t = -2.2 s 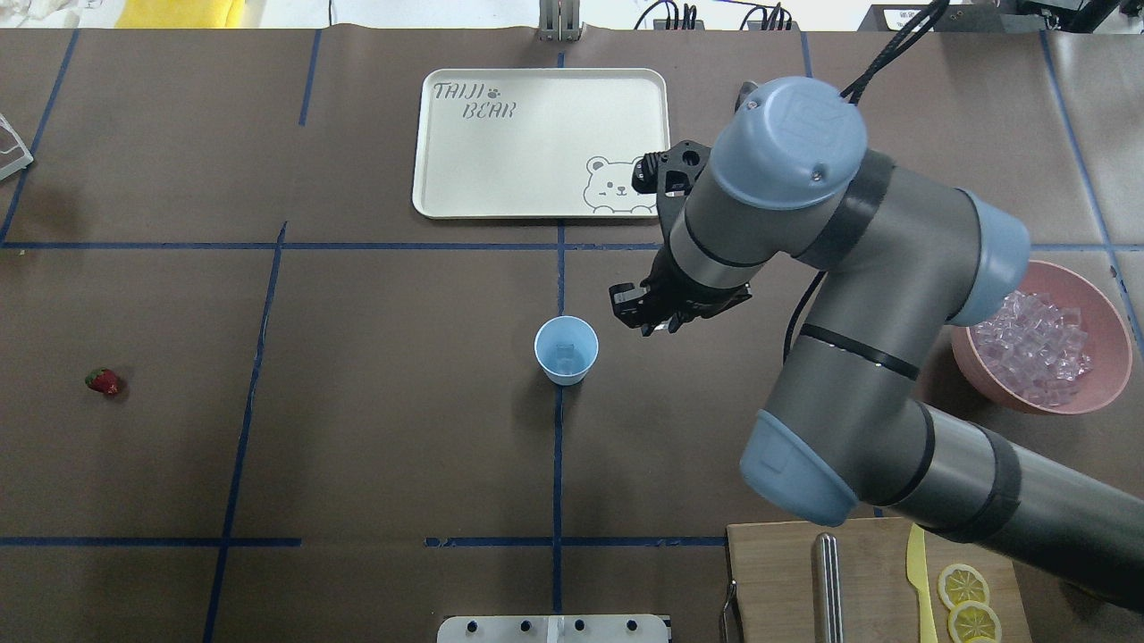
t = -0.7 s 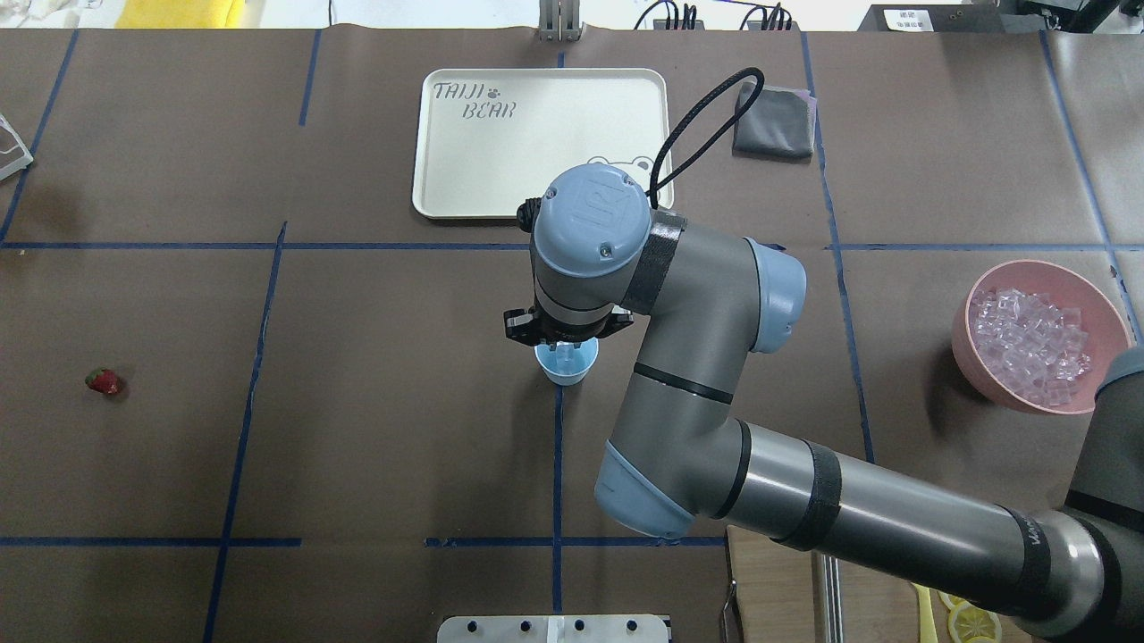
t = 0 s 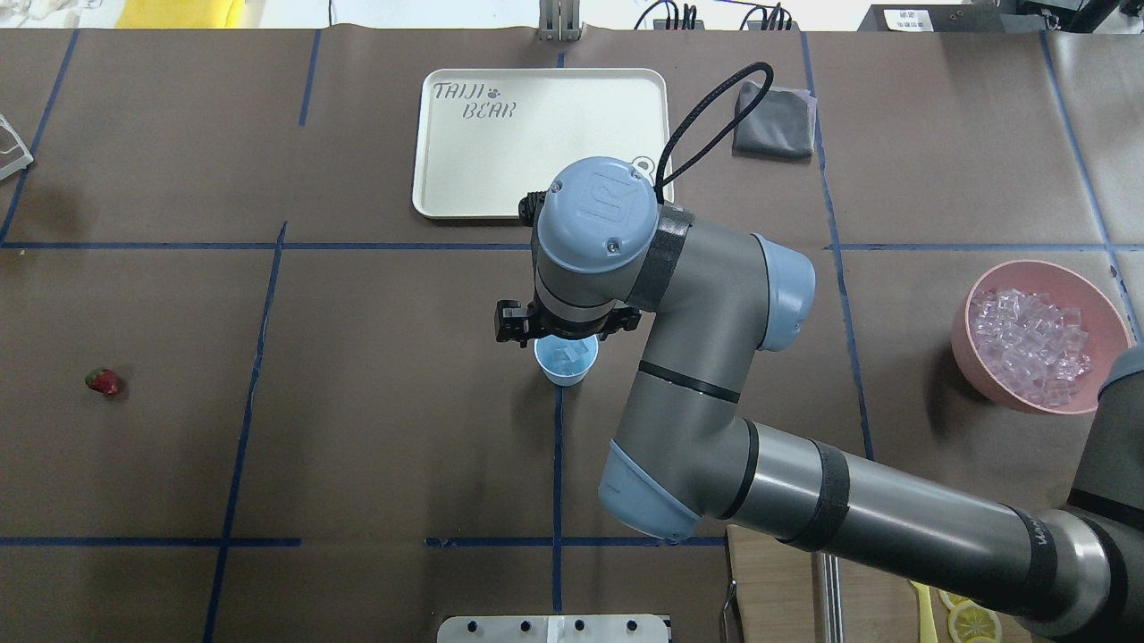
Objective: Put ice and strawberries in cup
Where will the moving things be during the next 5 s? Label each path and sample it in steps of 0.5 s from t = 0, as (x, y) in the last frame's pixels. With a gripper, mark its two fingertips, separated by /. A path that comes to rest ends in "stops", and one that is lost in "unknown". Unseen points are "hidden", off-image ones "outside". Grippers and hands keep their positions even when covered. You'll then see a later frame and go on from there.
red strawberry: (105, 382) (105, 382) (105, 382) (105, 382) (105, 382) (105, 382) (105, 382) (104, 383) (98, 387) (93, 384) (153, 331)
robot's left gripper: outside outside outside/(35, 297) (12, 344)/(87, 333) (38, 360)/(110, 349) (62, 373)/(130, 362) (68, 378)/(132, 368) (86, 379)/(123, 373) (88, 382)/(111, 379) (82, 381)/(106, 377) (135, 331)/(162, 326)
robot's right gripper: (528, 338)/(599, 332) (602, 310)/(677, 305) (686, 275)/(759, 264) (732, 257)/(803, 243) (737, 254)/(808, 240) (739, 252)/(810, 239) (742, 254)/(813, 241) (743, 254)/(814, 241) (744, 254)/(815, 241) (750, 254)/(822, 241) (814, 243)/(886, 227)

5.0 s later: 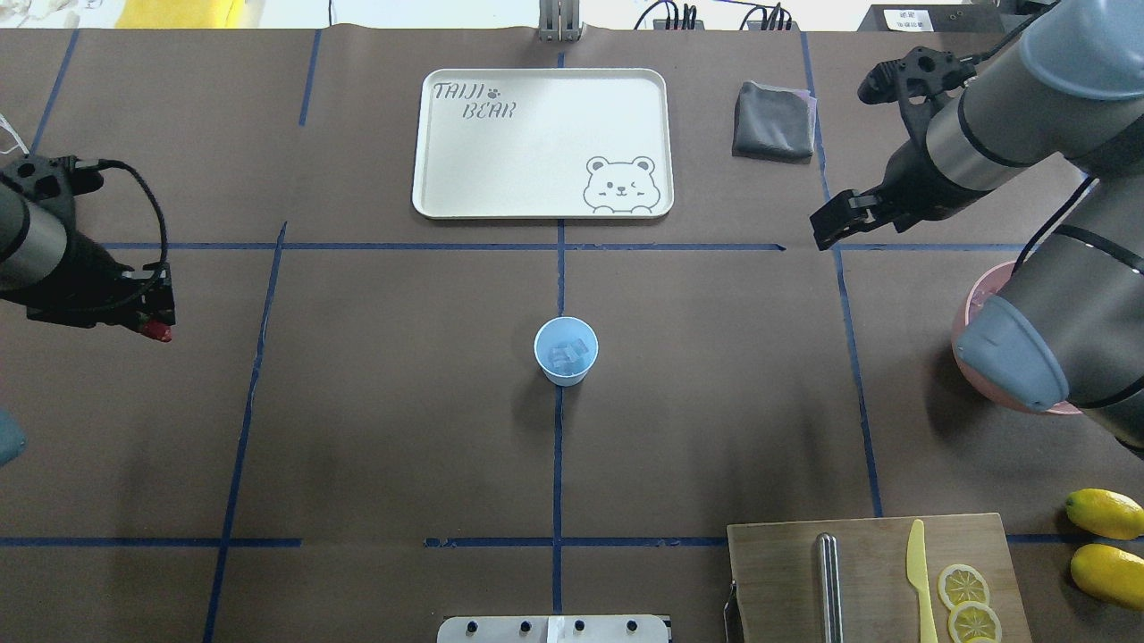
red strawberry: (155, 329) (291, 318) (426, 308) (515, 305) (548, 328) (556, 342) (558, 353) (560, 364) stops
robot's left gripper: (141, 328)/(167, 322) (294, 306)/(320, 297) (420, 311)/(444, 299) (503, 309)/(524, 296) (537, 331)/(558, 318) (552, 341)/(574, 328) (532, 349)/(592, 314) (504, 331)/(569, 295) (384, 290)/(458, 264) (225, 246)/(306, 233) (39, 212)/(129, 217)
robot's right gripper: (819, 242)/(890, 226) (934, 223)/(1003, 201) (1015, 213)/(1081, 188) (1071, 217)/(1133, 194) (1097, 227)/outside (1104, 227)/outside (1110, 223)/outside (1117, 218)/outside (1137, 223)/outside outside outside

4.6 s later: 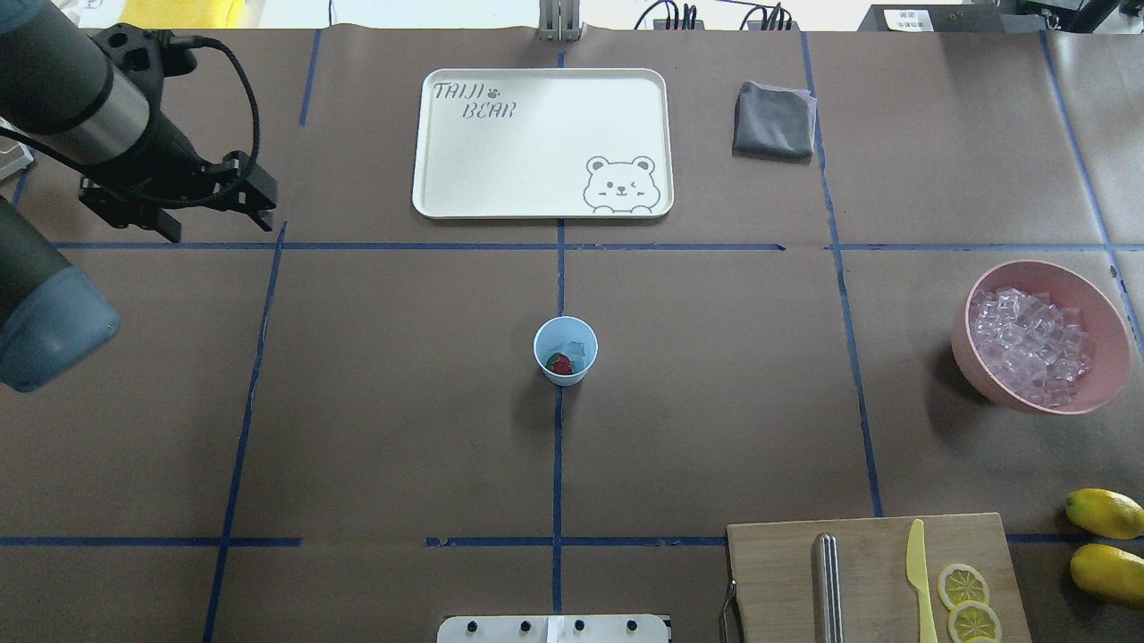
robot's left gripper: (188, 236)/(272, 226) outside/(83, 219) outside outside outside outside outside outside stops

